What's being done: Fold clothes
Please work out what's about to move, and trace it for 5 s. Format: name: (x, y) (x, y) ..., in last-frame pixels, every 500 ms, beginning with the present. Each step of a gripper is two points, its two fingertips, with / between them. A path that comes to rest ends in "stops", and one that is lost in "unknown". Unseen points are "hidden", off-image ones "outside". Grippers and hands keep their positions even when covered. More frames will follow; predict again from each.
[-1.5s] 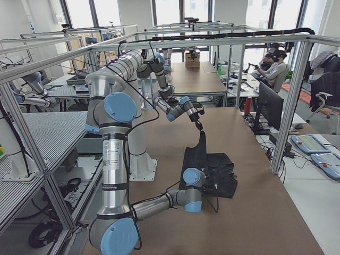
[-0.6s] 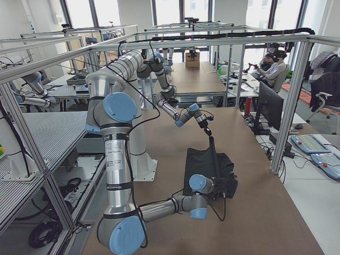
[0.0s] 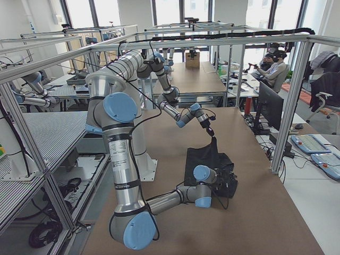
left gripper: (219, 188)/(220, 187) (221, 188)/(222, 187) (222, 188)/(223, 187) (224, 191)/(225, 190) (226, 194)/(227, 193) (226, 194)/(228, 192) (226, 193)/(228, 191) (225, 193)/(228, 190) (223, 194)/(226, 192) (219, 196)/(221, 194) (208, 198)/(211, 195)
right gripper: (212, 137)/(214, 137) (213, 137)/(214, 137) (214, 138)/(215, 137) (215, 137)/(217, 137) (217, 139)/(219, 138) (218, 140)/(220, 139) (219, 141)/(221, 140) stops

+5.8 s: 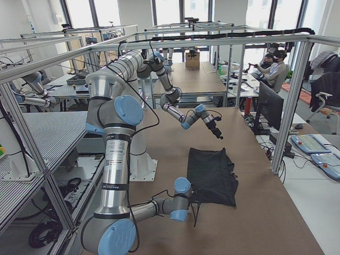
black garment: (211, 176) (211, 176) (211, 176) (211, 176) (210, 176) (207, 176) (199, 175) (195, 175) stops
left gripper: (190, 201)/(193, 198) (190, 199)/(193, 197) (189, 198)/(191, 196) (188, 198)/(190, 196) (186, 195)/(187, 194) (182, 189)/(183, 188) (171, 182)/(172, 181) (168, 179)/(169, 178) (171, 180)/(173, 178) (174, 181)/(176, 179) (177, 183)/(179, 181)
right gripper: (221, 140)/(223, 138) (221, 140)/(223, 138) (221, 140)/(223, 138) (221, 140)/(223, 139) (221, 140)/(223, 139) (222, 140)/(224, 139) (222, 140)/(224, 139) (220, 140)/(222, 139) (218, 141)/(220, 139) (212, 142)/(214, 140) (205, 143)/(207, 141)

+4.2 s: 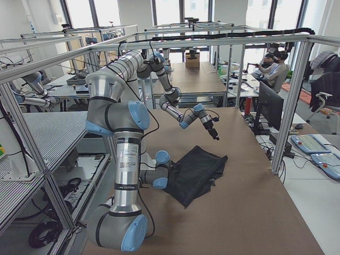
black garment: (194, 175) (194, 175) (194, 175) (194, 175) (194, 175) (194, 175) (195, 175) (200, 174) (204, 173) (209, 172) (212, 173)
left gripper: (172, 181)/(174, 178) (175, 182)/(177, 180) (178, 183)/(180, 182) stops
right gripper: (217, 141)/(219, 139) (210, 142)/(212, 141) (202, 143)/(205, 142) (197, 145)/(199, 144) (195, 146)/(197, 145) (195, 147)/(197, 146) (195, 148)/(197, 147) (205, 147)/(206, 147) (214, 147)/(216, 146) (224, 147)/(226, 147) (234, 151)/(235, 151)

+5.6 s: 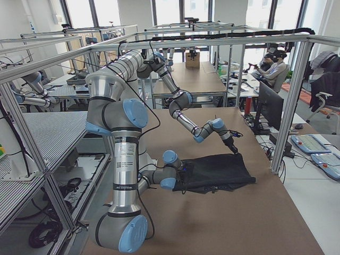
left gripper: (180, 184)/(181, 183) (180, 184)/(181, 183) (182, 184)/(184, 183) (186, 184)/(188, 182) (190, 184)/(193, 181) (184, 185)/(187, 183) (178, 186)/(180, 184) (174, 187)/(177, 185) stops
right gripper: (236, 154)/(238, 153) (238, 155)/(239, 154) (239, 154)/(240, 153) (239, 151)/(241, 150) stops

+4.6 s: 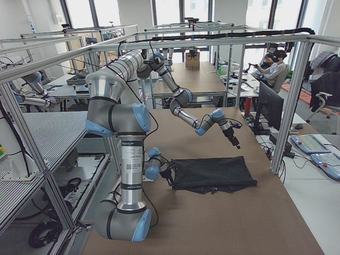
black garment: (214, 175) (213, 175) (210, 177) (208, 178) (208, 178) (208, 179) (209, 179) (208, 179) (208, 179) stops
left gripper: (171, 186)/(174, 184) (172, 186)/(174, 185) (169, 186)/(171, 185) (167, 186)/(168, 185) (171, 190)/(173, 189) (173, 194)/(174, 193) (173, 196)/(174, 195) (171, 196)/(172, 195) (172, 196)/(173, 194) (177, 193)/(179, 191) (183, 191)/(185, 189)

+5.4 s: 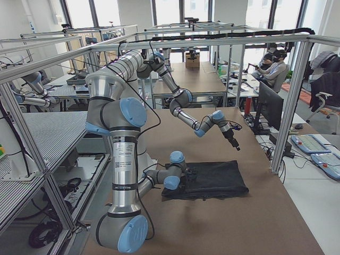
black garment: (205, 181) (205, 181) (205, 181) (205, 181) (205, 181) (206, 181) (209, 182) (212, 184) stops
left gripper: (186, 189)/(189, 186) (203, 188)/(206, 186) (218, 189)/(221, 186) (232, 189)/(235, 187) (236, 189)/(239, 187) (241, 189)/(243, 188) (245, 192)/(247, 191) (249, 195)/(251, 194) (246, 197)/(248, 195) (242, 199)/(245, 197) (239, 200)/(242, 198)

